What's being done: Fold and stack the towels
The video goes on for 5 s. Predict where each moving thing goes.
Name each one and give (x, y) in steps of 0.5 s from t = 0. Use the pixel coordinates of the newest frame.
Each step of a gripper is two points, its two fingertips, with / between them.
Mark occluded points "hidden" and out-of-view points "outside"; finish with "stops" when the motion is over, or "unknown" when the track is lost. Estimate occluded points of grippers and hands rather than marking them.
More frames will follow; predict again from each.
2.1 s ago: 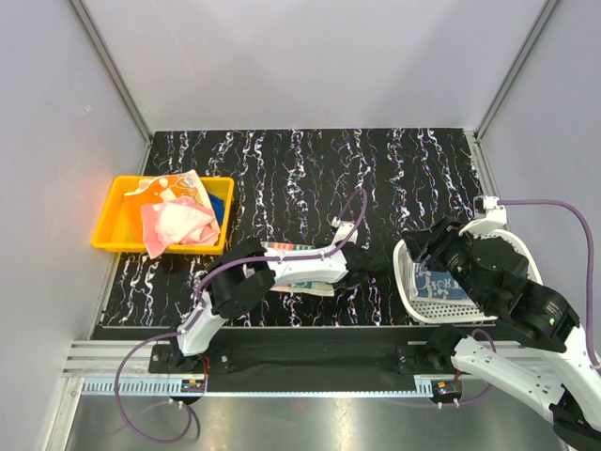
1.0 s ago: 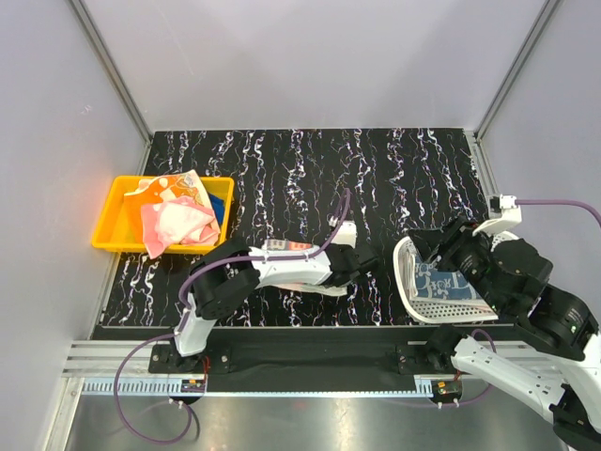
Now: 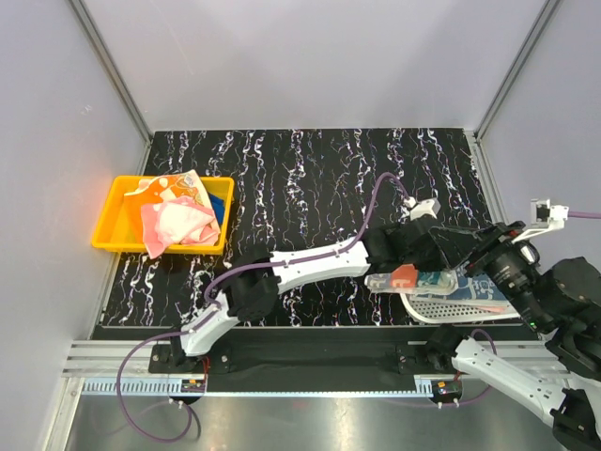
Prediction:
striped towel with lettering: (412, 270) (440, 274) (454, 277) stops
pink rabbit towel: (178, 224) (178, 224) (178, 224) (178, 224) (178, 224) (178, 224) (178, 224) (181, 224) (182, 223) (182, 222) (190, 213)
robot's left gripper: (452, 265)/(452, 265) (481, 270)/(481, 270) (486, 270)/(486, 270) (482, 267)/(495, 264) (462, 270)/(476, 269) (377, 223)/(389, 220) (217, 220)/(233, 208) (167, 215)/(183, 203) (177, 212)/(183, 208) (177, 208)/(177, 208) (177, 184)/(177, 184)
robot's right gripper: (430, 226)/(442, 225) (434, 234)/(446, 228) (430, 239)/(441, 232) (422, 242)/(432, 235) (420, 241)/(431, 234) (386, 223)/(400, 218) (324, 215)/(342, 213) (300, 227)/(315, 224) stops

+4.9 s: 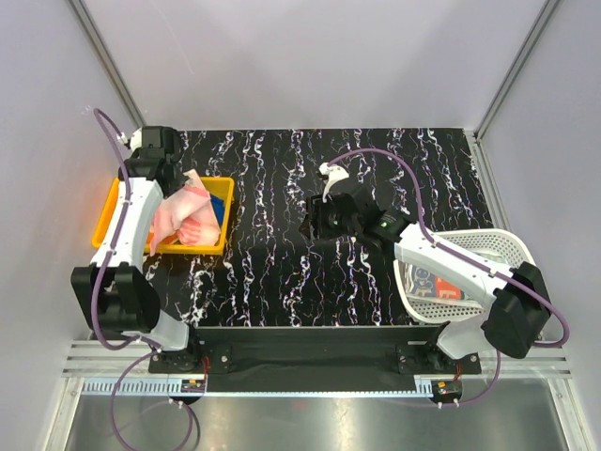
pink rabbit towel: (183, 216) (239, 187) (278, 192) (288, 216) (295, 231) (296, 230) (295, 229) (296, 231) (303, 234) (314, 234) (320, 233)
robot's left gripper: (175, 188)/(175, 188) (230, 150)/(230, 150) (285, 172)/(285, 172) (274, 176)/(294, 172) (265, 243)/(286, 243) (270, 264)/(293, 268) (266, 272)/(287, 275) (266, 266)/(275, 267) (268, 266)/(268, 266) (290, 245)/(290, 245) (292, 221)/(292, 221)
robot's right gripper: (301, 229)/(315, 226) (325, 207)/(341, 206) (342, 191)/(360, 191) (343, 221)/(358, 221) (330, 255)/(341, 254) (322, 252)/(333, 253) (323, 253)/(325, 253) (330, 256)/(330, 256) (340, 255)/(340, 255) (353, 209)/(353, 209) (368, 189)/(368, 189)

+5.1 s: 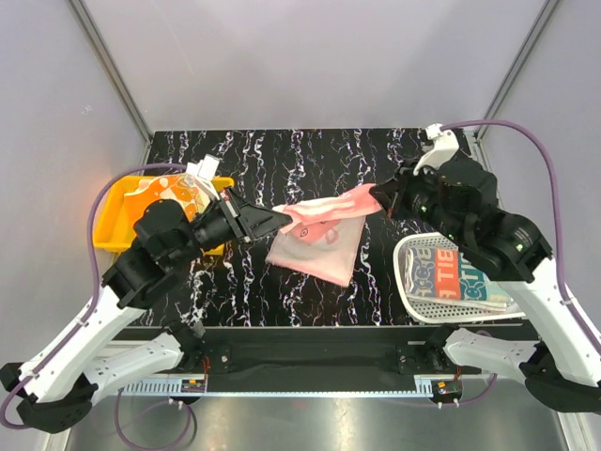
pink rabbit towel: (322, 232) (322, 233) (314, 222) (313, 222) (312, 227) stops
robot's left gripper: (291, 217)/(291, 217) (275, 180)/(275, 180) (291, 163)/(291, 163) (289, 174)/(289, 173) (280, 217)/(285, 210) (274, 223)/(280, 218) (270, 216)/(275, 212) (275, 216)/(275, 216) stops
robot's right gripper: (371, 188)/(371, 188) (362, 169)/(362, 169) (346, 161)/(346, 161) (349, 182)/(349, 182) (347, 216)/(347, 216) (348, 218)/(352, 220) (344, 220)/(349, 221) (347, 221)/(353, 223) (350, 221)/(350, 222) (352, 220)/(352, 220) (350, 216)/(354, 216)

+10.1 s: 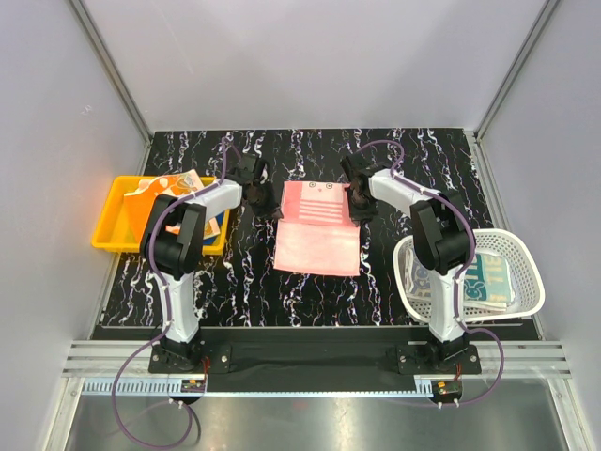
robot's left gripper: (282, 216)/(282, 216) (282, 217)/(282, 217) (282, 218)/(282, 218) (280, 217)/(280, 217) (279, 228)/(279, 228) (287, 214)/(287, 214) stops

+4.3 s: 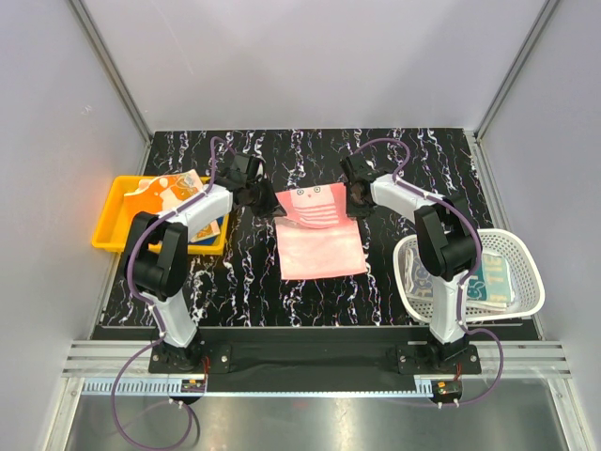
robot's left gripper: (285, 214)/(285, 214) (285, 213)/(285, 213) (285, 213)/(285, 213) (285, 214)/(285, 214) (285, 213)/(285, 213) (280, 217)/(280, 217) (280, 228)/(280, 228) (277, 220)/(277, 220) (278, 244)/(278, 244) (282, 262)/(282, 262) (269, 251)/(269, 251)
robot's right gripper: (353, 218)/(356, 218) (353, 219)/(358, 220) (353, 221)/(358, 221) (355, 222)/(356, 222) (356, 218)/(356, 218) (361, 207)/(361, 207) (365, 221)/(365, 221) (366, 219)/(366, 219) (365, 242)/(365, 242) (357, 262)/(357, 262) (341, 260)/(341, 260)

